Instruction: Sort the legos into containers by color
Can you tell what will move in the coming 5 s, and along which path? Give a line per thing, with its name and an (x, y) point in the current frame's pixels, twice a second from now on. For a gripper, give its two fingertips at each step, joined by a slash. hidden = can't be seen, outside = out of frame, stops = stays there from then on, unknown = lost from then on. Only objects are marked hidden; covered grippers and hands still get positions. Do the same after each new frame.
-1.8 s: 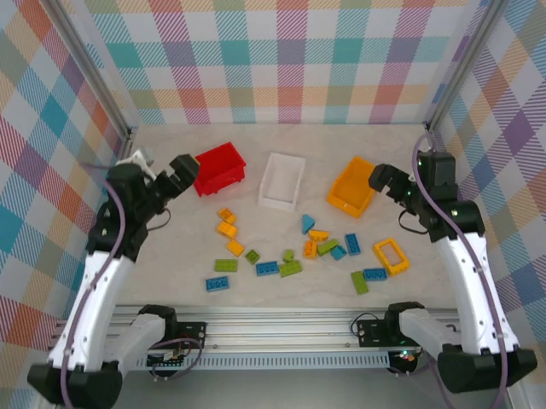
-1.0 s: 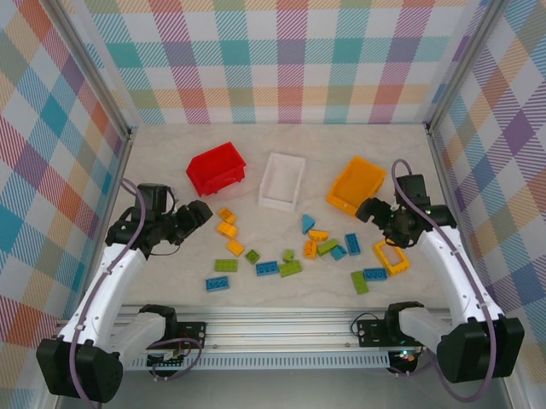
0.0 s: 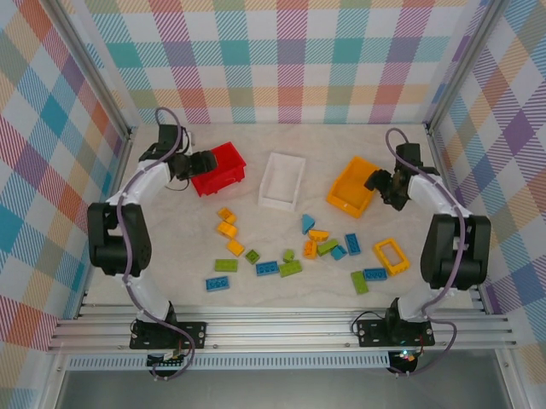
red plastic bin: (217, 169) (225, 174) (234, 179) stops
orange plastic bin: (357, 186) (341, 183) (325, 180) (315, 172) (313, 167) (312, 167) (312, 167) (312, 167) (313, 167) (316, 171) (313, 189)
long blue lego brick: (352, 244) (352, 244) (352, 244) (352, 244) (352, 244) (352, 244) (352, 244) (340, 215) (322, 176) (315, 179) (318, 197)
blue sloped lego brick: (307, 223) (307, 223) (307, 223) (307, 223) (307, 223) (307, 223) (307, 223) (307, 223) (307, 223) (306, 226) (301, 238)
robot's left gripper: (195, 170)/(212, 164) (217, 178)/(226, 174) (243, 176)/(251, 171) (254, 170)/(262, 164) (241, 172)/(254, 164) (253, 179)/(272, 173) (276, 257)/(298, 261) (277, 251)/(298, 253) (262, 240)/(286, 243) (255, 238)/(280, 240) (282, 243)/(305, 248)
robot's right gripper: (370, 187)/(388, 200) (359, 188)/(366, 191) (334, 186)/(339, 187) (326, 169)/(330, 170) (323, 171)/(338, 172) (341, 193)/(363, 198) (342, 238)/(360, 242) (347, 238)/(356, 239) (316, 170)/(324, 171) (305, 169)/(321, 171) (377, 184)/(393, 194)

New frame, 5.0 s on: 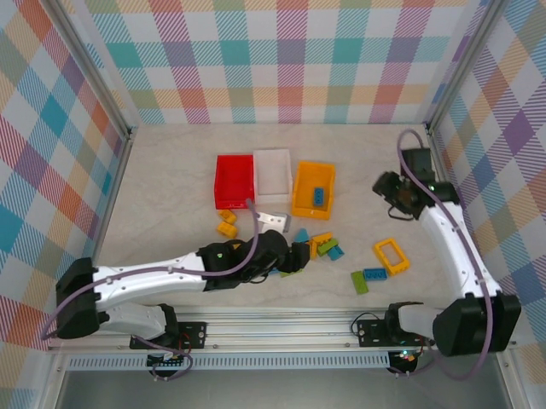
orange lego window frame: (391, 256) (391, 256) (391, 256) (376, 226) (311, 182) (274, 166) (273, 165) (274, 164) (274, 164) (272, 171) (273, 178)
robot's left gripper: (283, 243)/(306, 248) (296, 245)/(317, 249) (293, 241)/(313, 244) (279, 235)/(299, 237) (216, 211)/(236, 205) (215, 215)/(235, 210) (217, 217)/(237, 212) stops
robot's right gripper: (378, 186)/(394, 196) (382, 229)/(395, 242) (380, 237)/(388, 247) (380, 230)/(381, 231) (269, 169)/(271, 169) (258, 166)/(259, 165) (260, 167)/(262, 167) (261, 168)/(262, 167) (270, 176)/(271, 175) (269, 182)/(270, 180) (271, 184)/(272, 180)

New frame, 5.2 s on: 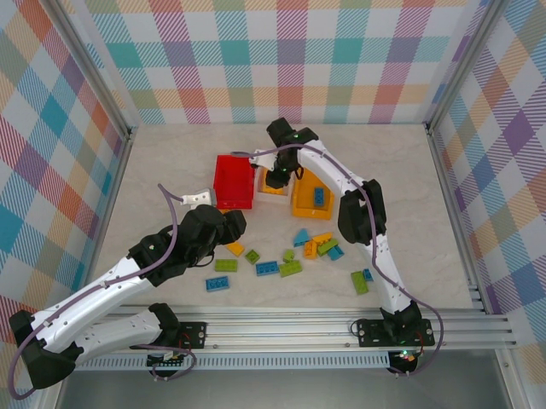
long green lego brick: (226, 265) (226, 265) (226, 265) (226, 265) (226, 265) (226, 265) (227, 265) (229, 245) (231, 207) (234, 187) (236, 192)
robot's left gripper: (219, 220)/(239, 215) (219, 219)/(239, 214) (205, 227)/(224, 219) (201, 268)/(222, 261) (205, 260)/(230, 256) (204, 260)/(232, 258) (214, 262)/(239, 262) (217, 260)/(236, 260) (219, 197)/(238, 195) (223, 182)/(240, 180) (224, 181)/(245, 177)
robot's right gripper: (270, 185)/(272, 179) (270, 171)/(275, 164) (286, 211)/(301, 206) (285, 271)/(303, 264) (270, 267)/(298, 253) (266, 258)/(297, 246) (261, 273)/(290, 261) (262, 273)/(291, 261) (273, 216)/(301, 214) (268, 212)/(295, 211) (286, 216)/(313, 220)

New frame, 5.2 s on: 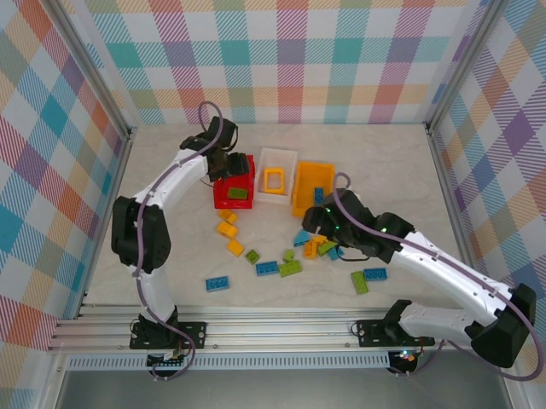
long blue lego brick: (375, 274) (375, 274) (374, 272) (362, 250) (316, 192) (307, 193) (305, 199) stops
robot's left gripper: (224, 174)/(244, 170) (292, 237)/(311, 244) (304, 245)/(323, 255) (293, 237)/(313, 245) (260, 226)/(283, 230) (247, 230)/(269, 231) (214, 236)/(234, 230) (217, 241)/(235, 229) (219, 236)/(235, 224) (212, 234)/(230, 220) (208, 240)/(223, 229)
robot's right gripper: (309, 219)/(335, 227) (371, 253)/(384, 278) (371, 264)/(376, 283) (369, 251)/(372, 257) (310, 189)/(316, 192) (300, 190)/(313, 195) (286, 184)/(303, 185) (266, 253)/(285, 242) (263, 251)/(281, 239) stops

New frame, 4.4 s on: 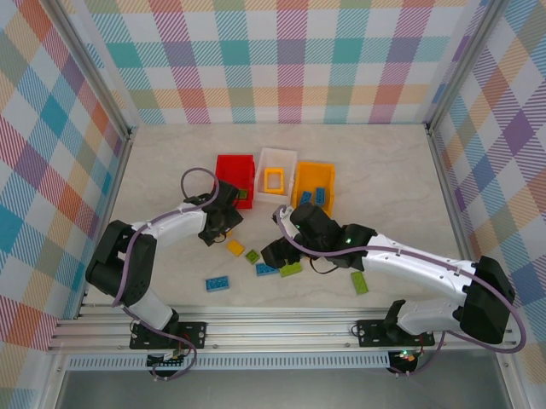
orange lego brick: (224, 230) (220, 231) (217, 232) (235, 214) (268, 183) (274, 180) stops
robot's left gripper: (213, 235)/(232, 220) (210, 239)/(225, 227) (206, 238)/(218, 230) (216, 214)/(224, 210) (273, 170)/(282, 170) (267, 178)/(282, 177) (269, 181)/(287, 181) (292, 259)/(310, 264) (276, 257)/(295, 260) stops
robot's right gripper: (263, 254)/(281, 242) (263, 254)/(280, 243) (264, 254)/(279, 244) (282, 226)/(298, 221) (306, 194)/(323, 198) (304, 197)/(320, 201) (333, 229)/(351, 235) (349, 279)/(372, 286) (334, 261)/(357, 265) (325, 256)/(343, 254) (327, 256)/(343, 254)

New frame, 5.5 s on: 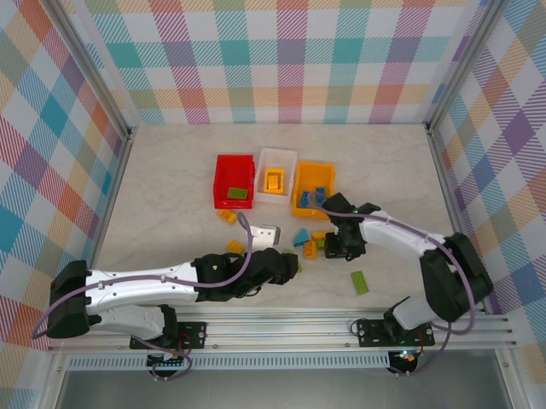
long green lego brick: (359, 282) (359, 282) (359, 282) (359, 282) (359, 282) (359, 282) (357, 281) hidden hidden hidden (229, 177)
robot's left gripper: (274, 255)/(293, 257) (279, 239)/(299, 242) (283, 233)/(304, 237) (305, 245)/(326, 250) (340, 276)/(364, 278) (344, 286)/(365, 284) (346, 285)/(358, 284) (330, 272)/(334, 272) (240, 184)/(243, 184) (228, 171)/(231, 171) (221, 174)/(230, 173)
robot's right gripper: (332, 254)/(344, 253) (313, 199)/(324, 200) (307, 170)/(321, 173) (311, 157)/(330, 160) (365, 180)/(391, 184) (382, 200)/(409, 203) (381, 205)/(406, 209) (372, 213)/(395, 216) (298, 228)/(315, 223) (262, 214)/(280, 210) (261, 214)/(279, 212)

